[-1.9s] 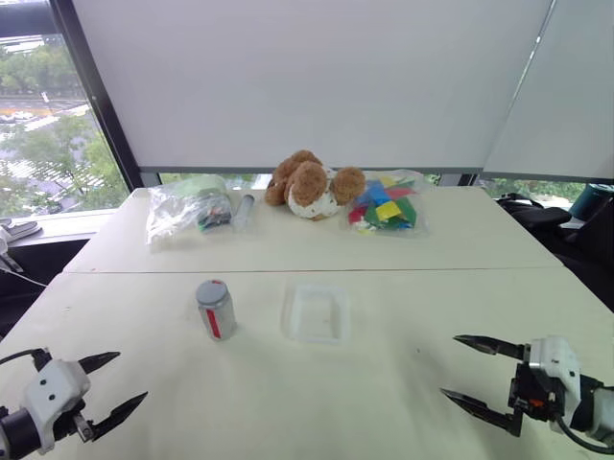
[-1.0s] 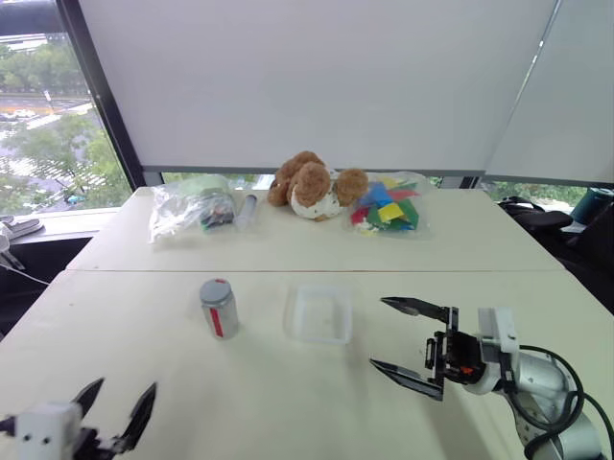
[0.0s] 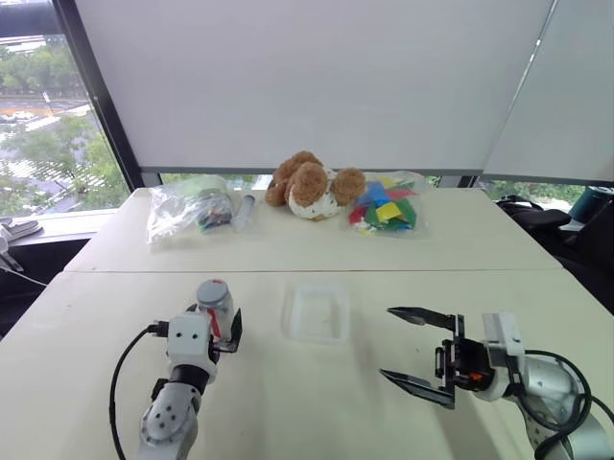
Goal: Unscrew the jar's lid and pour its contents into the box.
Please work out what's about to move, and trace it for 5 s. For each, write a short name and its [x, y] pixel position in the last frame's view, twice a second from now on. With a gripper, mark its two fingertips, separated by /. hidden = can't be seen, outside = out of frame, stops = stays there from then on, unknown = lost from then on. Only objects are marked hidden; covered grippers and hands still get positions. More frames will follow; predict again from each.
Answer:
silver jar with red stripe: [217, 312] [217, 312] [251, 313] [287, 310] [302, 311] [306, 321] [311, 332] [300, 312] [303, 305] [307, 309] [308, 308]
gray jar lid with red mark: [212, 291] [212, 291] [250, 286] [288, 282] [303, 284] [307, 294] [312, 304] [301, 286] [303, 278] [308, 281] [308, 280]
left gripper: [199, 303]/[240, 308] [202, 300]/[237, 302] [256, 297]/[271, 317] [300, 293]/[307, 322] [315, 295]/[321, 325] [320, 304]/[325, 339] [325, 312]/[329, 354] [313, 295]/[320, 328] [316, 290]/[324, 317] [320, 293]/[327, 320] [319, 291]/[328, 319]
right gripper: [386, 310]/[378, 370] [388, 306]/[377, 364] [345, 267]/[328, 316] [309, 250]/[286, 289] [299, 258]/[279, 293] [294, 272]/[287, 311] [290, 287]/[295, 328] [299, 255]/[292, 301] [296, 243]/[281, 286] [297, 251]/[282, 292] [305, 255]/[295, 295]

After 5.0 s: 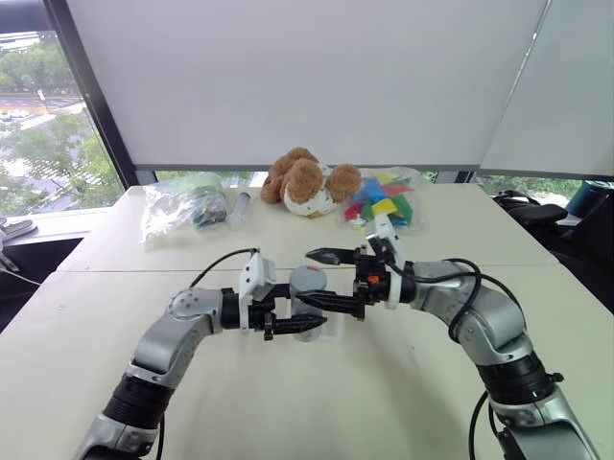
silver jar with red stripe: [308, 308] [304, 308] [305, 309] [305, 310] [304, 310] [305, 311] [305, 311] [303, 312] [288, 301] [278, 279] [272, 255]
gray jar lid with red mark: [308, 280] [304, 280] [305, 281] [305, 282] [305, 283] [305, 283] [305, 283] [317, 254] [396, 272] [448, 310] [454, 320]
left gripper: [319, 291]/[328, 319] [317, 291]/[323, 320] [318, 292]/[325, 321] [318, 293]/[324, 322] [317, 294]/[323, 323] [317, 295]/[324, 325] [317, 294]/[324, 324] [316, 297]/[322, 327] [300, 287]/[308, 315] [289, 267]/[298, 291] [284, 241]/[295, 265]
right gripper: [305, 255]/[295, 295] [333, 257]/[325, 293] [291, 253]/[280, 293] [290, 255]/[281, 296] [317, 263]/[310, 301] [304, 256]/[299, 299] [294, 261]/[290, 298] [301, 241]/[301, 265] [387, 260]/[379, 276] [450, 296]/[429, 311] [437, 300]/[418, 332]

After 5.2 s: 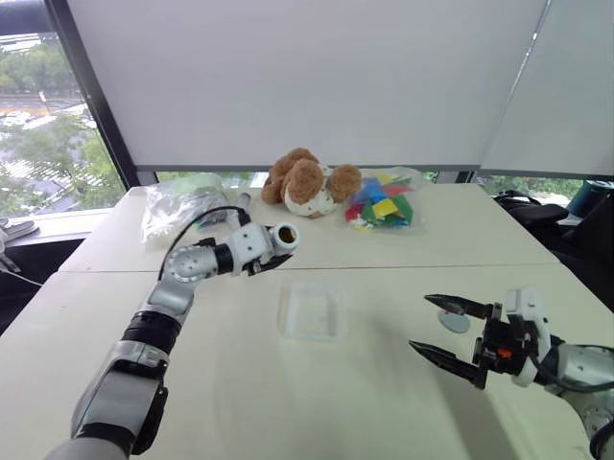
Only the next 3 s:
silver jar with red stripe: [269, 245] [276, 242] [283, 235] [289, 228] [208, 258] [151, 295] [144, 303]
left gripper: [281, 229]/[294, 255] [288, 227]/[295, 242] [288, 226]/[296, 227] [288, 225]/[297, 212] [204, 243]/[229, 256] [138, 286]/[175, 289] [129, 298]/[174, 302]
right gripper: [424, 296]/[408, 340] [419, 298]/[401, 340] [415, 296]/[395, 335] [412, 294]/[390, 331] [381, 290]/[367, 338] [363, 288]/[352, 342] [362, 286]/[351, 338]

